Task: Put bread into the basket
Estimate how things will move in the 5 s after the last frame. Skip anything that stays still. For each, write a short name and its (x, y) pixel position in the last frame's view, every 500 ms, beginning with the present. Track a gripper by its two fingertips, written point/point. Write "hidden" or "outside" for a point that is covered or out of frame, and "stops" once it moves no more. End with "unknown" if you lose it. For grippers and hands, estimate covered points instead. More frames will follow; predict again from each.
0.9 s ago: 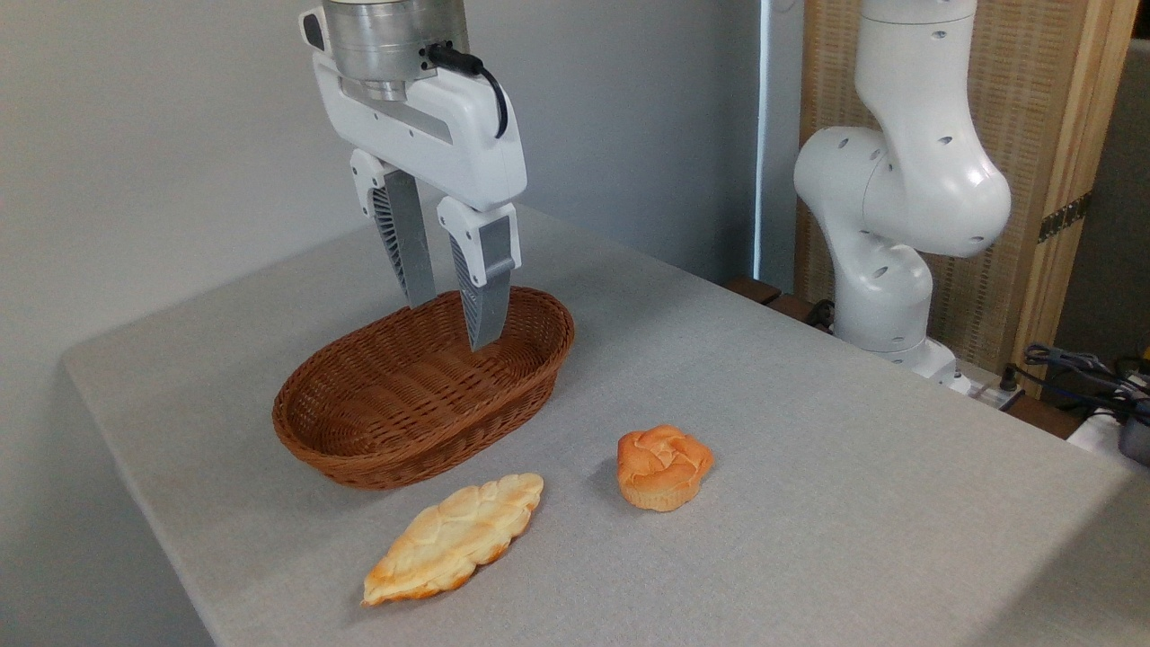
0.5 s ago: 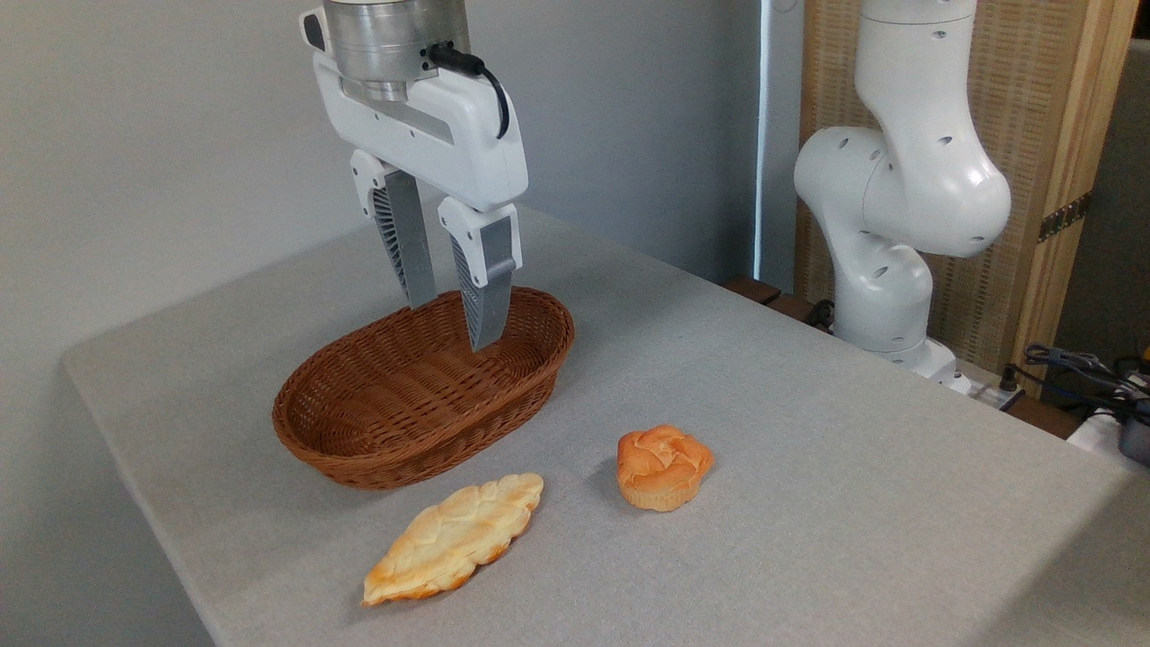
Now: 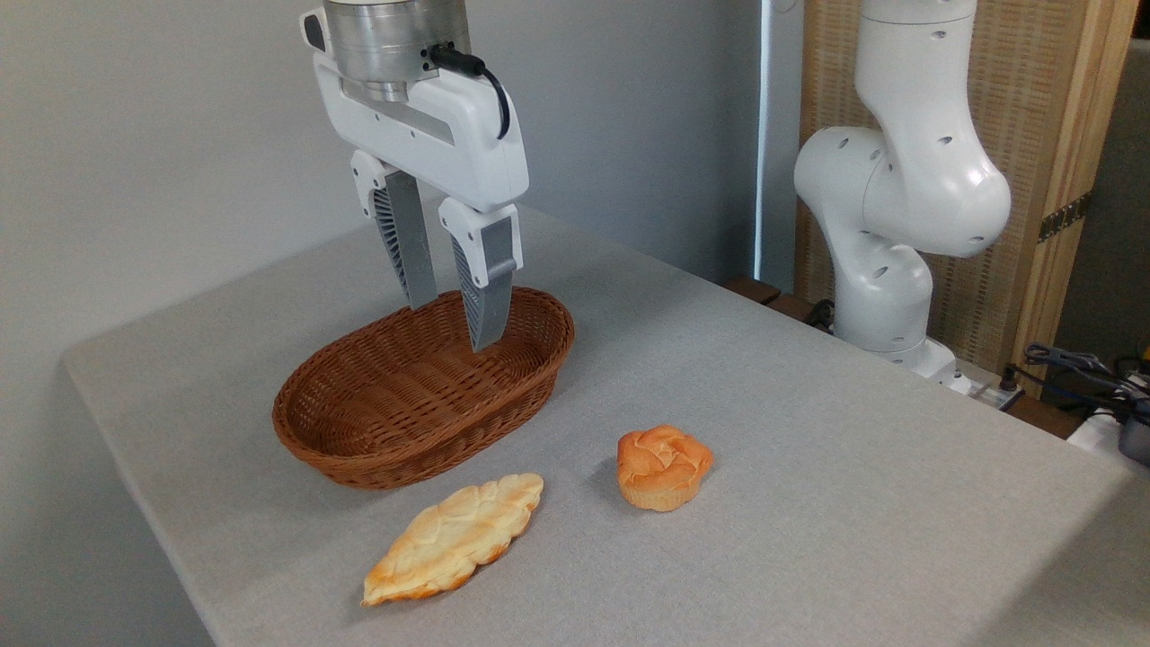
round orange bread roll: (663, 467) (663, 467) (663, 467) (663, 467) (663, 468) (661, 466) (638, 447) (497, 407) (381, 380) (360, 400) (362, 406)
robot gripper: (420, 306)/(485, 349) (467, 315)/(521, 362) (568, 374)/(609, 428) (625, 417)/(658, 475) (639, 439)/(670, 494) (643, 445)/(665, 483) (620, 424)/(642, 460) (477, 388)/(506, 419) (360, 360)/(395, 388) (344, 362)/(385, 399) (337, 362)/(385, 401)

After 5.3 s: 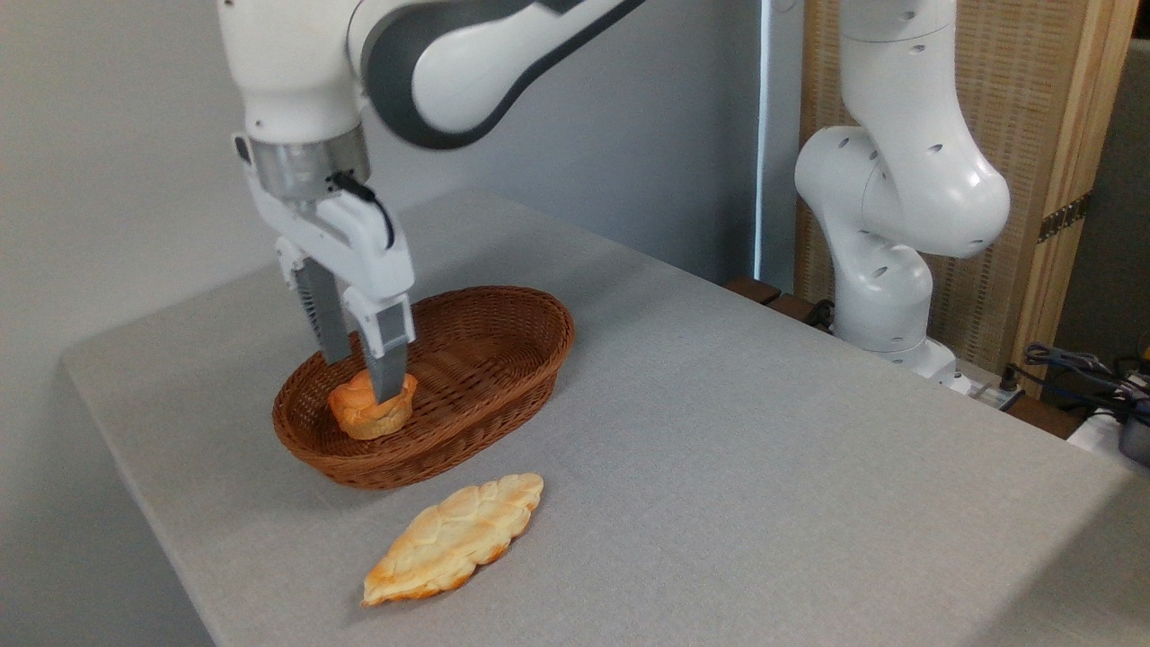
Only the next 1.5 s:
robot gripper: (336, 361)/(388, 399) (368, 340)/(424, 379) (400, 320)/(460, 359) (419, 307)/(482, 347)

